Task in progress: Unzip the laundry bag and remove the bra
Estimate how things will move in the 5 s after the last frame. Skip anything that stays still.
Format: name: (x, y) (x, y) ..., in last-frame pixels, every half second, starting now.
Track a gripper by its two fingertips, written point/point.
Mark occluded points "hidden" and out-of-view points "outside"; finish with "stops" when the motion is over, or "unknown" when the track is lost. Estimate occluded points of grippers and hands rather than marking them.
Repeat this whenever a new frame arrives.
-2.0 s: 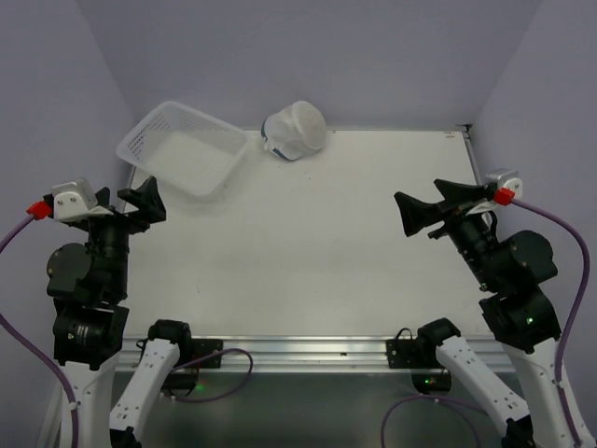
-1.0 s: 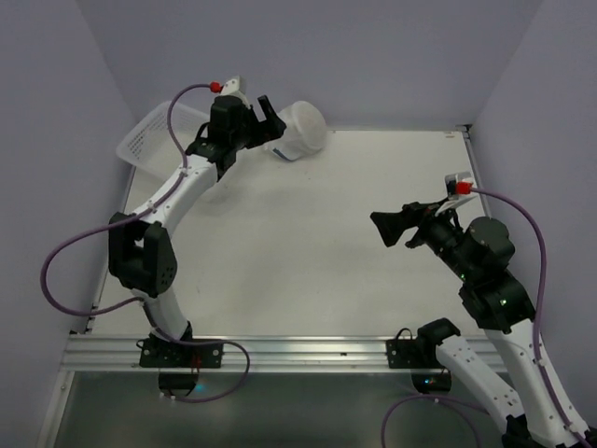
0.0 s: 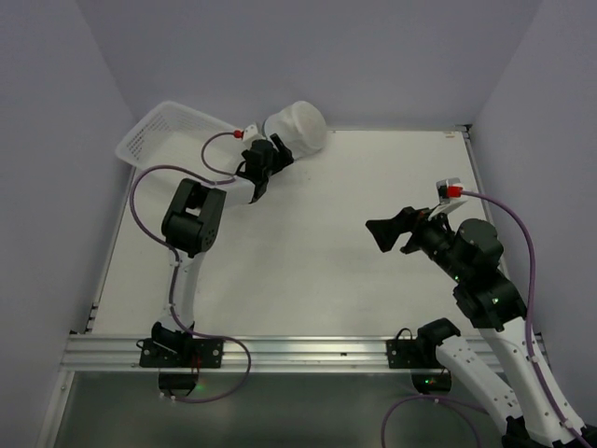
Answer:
white mesh laundry bag: (295, 131) (295, 131) (297, 146) (303, 180) (309, 214) (326, 236) (328, 241) (327, 242) (328, 240) (328, 238) (323, 233)
robot's left gripper: (271, 161)/(289, 152) (275, 157)/(290, 149) (282, 158)/(283, 158) (258, 138)/(259, 138) (288, 219)/(288, 219) (299, 241)/(324, 258) (279, 237)/(313, 241) (281, 251)/(309, 243) (306, 254)/(321, 245) (321, 243)/(321, 243) (313, 231)/(313, 231)
robot's right gripper: (368, 221)/(396, 215) (368, 225)/(396, 220) (370, 226)/(398, 221) (369, 224)/(398, 219) (358, 234)/(384, 230) (376, 233)/(403, 232) (367, 235)/(395, 238) (356, 237)/(382, 240) (354, 239)/(379, 241) (344, 253)/(366, 254) (341, 258)/(360, 259)

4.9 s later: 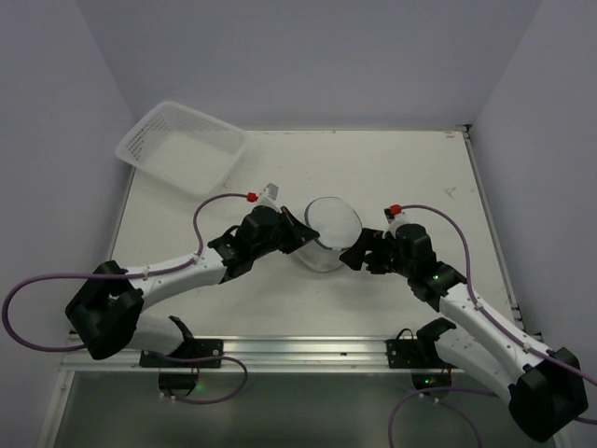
white mesh laundry bag: (326, 234) (312, 227) (312, 230) (312, 230) (308, 232) (313, 227) (323, 219) (316, 219) (317, 221) (307, 223) (308, 208)
robot's left gripper: (317, 234)/(317, 234) (302, 227)/(302, 227) (302, 229)/(302, 229) (303, 229)/(303, 229) (296, 230)/(296, 230) (286, 232)/(286, 232) (284, 212)/(305, 202) (293, 243)/(313, 229) (304, 234)/(307, 231) (289, 229)/(289, 229) (292, 212)/(292, 212)
robot's right gripper: (341, 256)/(361, 258) (339, 257)/(352, 254) (330, 253)/(340, 249) (325, 250)/(332, 246) (334, 247)/(334, 246) (344, 240)/(344, 240) (331, 249)/(331, 249) (317, 246)/(318, 246) (314, 249)/(315, 249) (349, 234)/(350, 233) (344, 232)/(349, 231)

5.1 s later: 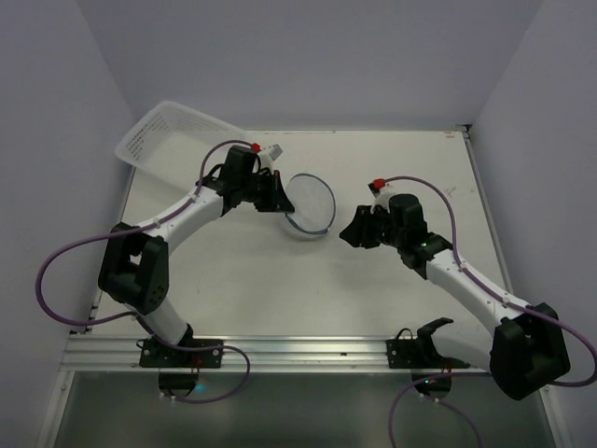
white mesh laundry bag: (308, 206) (306, 215) (304, 217) (302, 218) stops
robot's left gripper: (293, 210)/(293, 210) (288, 222)/(288, 222) (286, 223)/(286, 223) (285, 224)/(285, 224) (284, 227)/(284, 227) (282, 227)/(282, 227) stops
robot's right gripper: (340, 235)/(348, 233) (324, 251)/(338, 248) (316, 252)/(329, 249) (311, 250)/(323, 246) (309, 248)/(318, 244) (313, 252)/(317, 249) (315, 252)/(317, 250) (313, 252)/(320, 249) (311, 255)/(317, 252) (312, 253)/(314, 251) (320, 249)/(320, 249)

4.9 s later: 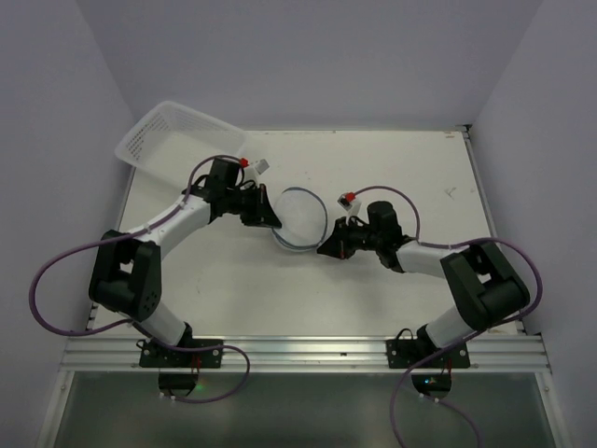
white mesh laundry bag: (298, 219) (300, 215) (295, 212) (294, 211) (300, 212) (310, 214) (317, 216) (314, 216) (306, 216) stops
robot's left gripper: (280, 225)/(280, 225) (278, 216)/(287, 215) (263, 239)/(283, 225) (283, 232)/(284, 231) (282, 227)/(282, 227) (279, 202)/(289, 199) (271, 221)/(290, 209) (300, 226)/(300, 226) (286, 222)/(286, 222) (274, 209)/(294, 199) (291, 227)/(297, 224)
robot's right gripper: (318, 250)/(318, 249) (320, 248)/(321, 248) (293, 244)/(293, 243) (291, 247)/(292, 247) (333, 231)/(334, 231) (317, 234)/(318, 234) (300, 241)/(301, 241) (302, 241)/(302, 240) (341, 232)/(342, 232) (312, 244)/(312, 244) (307, 243)/(307, 243)

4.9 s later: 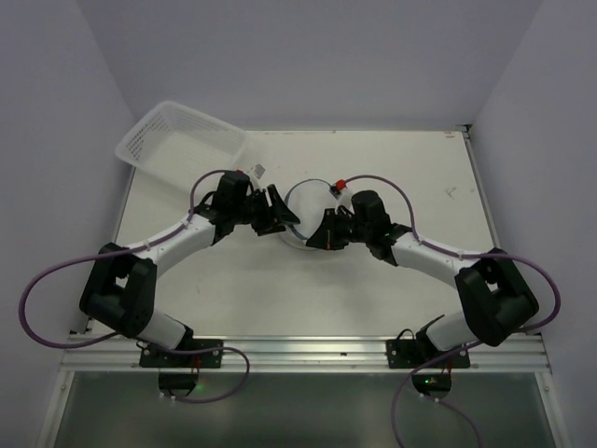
white mesh laundry bag: (309, 215) (309, 218) (310, 218) (311, 217) (311, 217) (312, 219) (313, 222) (293, 218) (275, 217) (277, 221) (288, 231)
robot's left gripper: (286, 227)/(298, 221) (294, 226)/(294, 226) (282, 245)/(293, 237) (260, 231)/(276, 221) (276, 177)/(292, 175) (303, 179)/(316, 183) (314, 193)/(316, 194) (294, 186)/(294, 186) (266, 188)/(271, 188) (276, 194)/(288, 194) (333, 224)/(346, 228)
robot's right gripper: (307, 243)/(307, 243) (325, 238)/(325, 238) (335, 231)/(342, 230) (328, 202)/(348, 200) (323, 206)/(343, 207) (337, 222)/(359, 223) (342, 230)/(364, 232) (340, 230)/(363, 232) (336, 228)/(357, 229) (334, 229)/(355, 228) (366, 216)/(392, 220)

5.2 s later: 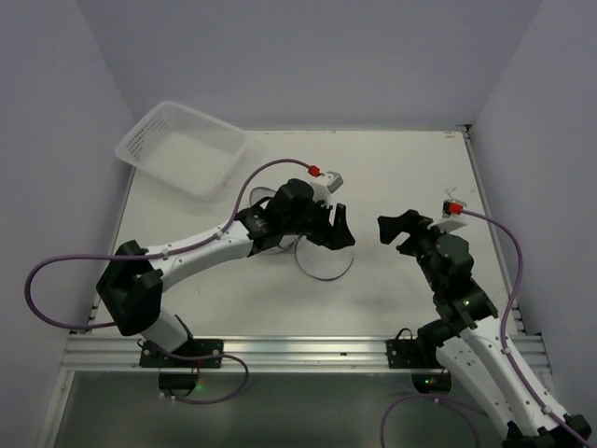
white mesh laundry bag: (295, 238) (296, 238) (296, 238) (296, 239) (299, 239) (312, 231) (324, 243) stops
white bra: hidden (278, 225) (278, 225) (278, 225) (281, 224) (294, 215) (308, 233) (331, 234) (236, 155) (196, 98) (202, 125)
robot's left gripper: (336, 233)/(353, 241) (273, 205)/(297, 208) (264, 211)/(286, 215) (271, 217)/(278, 218) (280, 213)/(280, 213) (297, 205)/(297, 205) (298, 218)/(298, 218) (319, 204)/(319, 204) (210, 120)/(210, 120) (174, 67)/(174, 67) (183, 96)/(183, 96)
robot's right gripper: (380, 217)/(407, 224) (343, 233)/(367, 236) (313, 226)/(335, 226) (300, 223)/(321, 222) (300, 224)/(321, 223) (314, 221)/(337, 219) (331, 228)/(336, 228) stops

